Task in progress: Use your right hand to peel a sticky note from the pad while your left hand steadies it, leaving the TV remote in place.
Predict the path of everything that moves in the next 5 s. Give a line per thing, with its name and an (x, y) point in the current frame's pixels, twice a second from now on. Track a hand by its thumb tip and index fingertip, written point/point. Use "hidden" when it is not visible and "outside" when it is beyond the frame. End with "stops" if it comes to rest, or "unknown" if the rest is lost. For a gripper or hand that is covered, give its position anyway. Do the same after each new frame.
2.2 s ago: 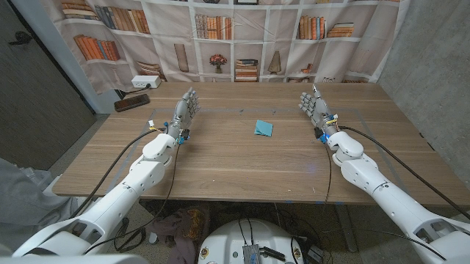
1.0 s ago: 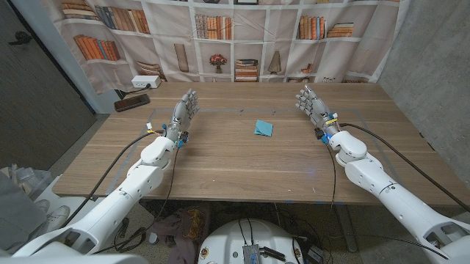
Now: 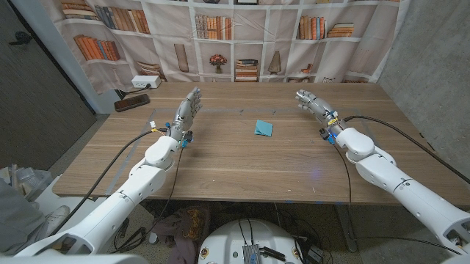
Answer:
right hand: (297, 92)/(300, 90) (290, 97)/(295, 90) (285, 103)/(291, 91) (280, 109)/(287, 93) (275, 114)/(283, 95) (270, 119)/(277, 98) (266, 124)/(272, 102) (264, 128)/(270, 106) (262, 131)/(268, 109) (261, 133)/(267, 110) (261, 135)/(266, 112)

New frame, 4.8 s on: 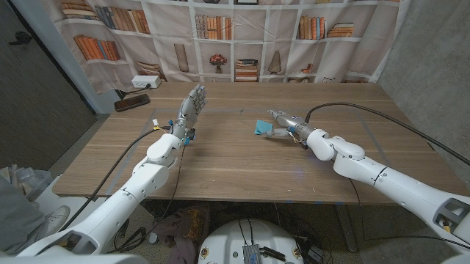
blue sticky note pad: (264, 128) (264, 128) (264, 128) (264, 129) (264, 129) (264, 130) (265, 126) (266, 120) (268, 114) (269, 109) (268, 106)
blue sticky note sheet: (264, 128) (264, 128) (264, 128) (264, 128) (264, 129) (264, 129) (265, 125) (267, 119) (268, 113) (269, 109) (269, 105)
left hand: (199, 84)/(203, 87) (199, 85)/(203, 88) (199, 86)/(203, 88) (199, 86)/(204, 89) (199, 85)/(204, 88) (199, 85)/(204, 88) (200, 84)/(206, 87) (201, 83)/(208, 85) (202, 82)/(210, 83) (216, 83)/(211, 79) (221, 83)/(212, 77)
right hand: (261, 134)/(267, 111) (260, 136)/(265, 113) (260, 136)/(263, 113) (260, 137)/(263, 113) (261, 137)/(264, 113) (262, 138)/(265, 114) (263, 134)/(266, 109) (264, 128)/(268, 102) (265, 122)/(271, 94) (267, 117)/(271, 88) (267, 115)/(270, 85)

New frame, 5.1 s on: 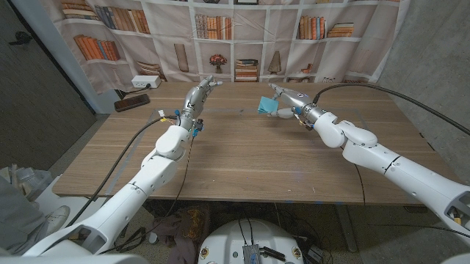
blue sticky note pad: (268, 106) (264, 106) (261, 106) (259, 104) (257, 100) (254, 100) (252, 100) (251, 100) (249, 101) stops
blue sticky note sheet: (269, 105) (265, 105) (261, 106) (259, 103) (257, 100) (254, 99) (252, 99) (251, 99) (249, 100) stops
left hand: (222, 83)/(212, 76) (226, 86)/(218, 79) (230, 88)/(223, 82) (231, 90)/(226, 83) (233, 91)/(227, 85) (234, 92)/(229, 86) (234, 93)/(230, 87) (234, 94)/(231, 88) stops
right hand: (267, 114)/(269, 84) (264, 114)/(265, 85) (261, 114)/(260, 85) (259, 111)/(258, 82) (257, 109)/(255, 78) (255, 108)/(252, 77) (253, 108)/(250, 77) (251, 108)/(248, 77) (250, 109)/(247, 78) stops

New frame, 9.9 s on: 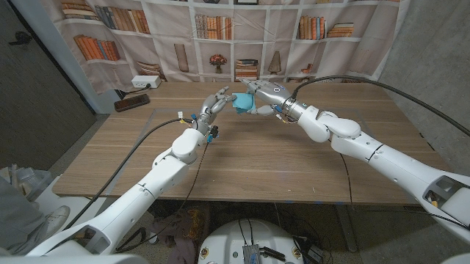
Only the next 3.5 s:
blue sticky note pad: (245, 103) (245, 103) (245, 105) (246, 106) (250, 105) (254, 105) (258, 103) (261, 102)
blue sticky note sheet: (242, 101) (245, 100) (248, 102) (249, 103) (251, 102) (249, 102) (236, 97) (226, 94)
left hand: (236, 98)/(235, 96) (239, 96)/(238, 95) (245, 95)/(243, 95) (248, 96)/(246, 95) (248, 97)/(246, 95) (243, 96)/(241, 95) (230, 92)/(228, 91) (220, 89)/(217, 88)
right hand: (247, 111)/(240, 79) (246, 111)/(239, 79) (247, 114)/(239, 81) (248, 114)/(239, 82) (254, 114)/(246, 84) (258, 114)/(251, 85) (260, 112)/(256, 83) (262, 110)/(261, 81)

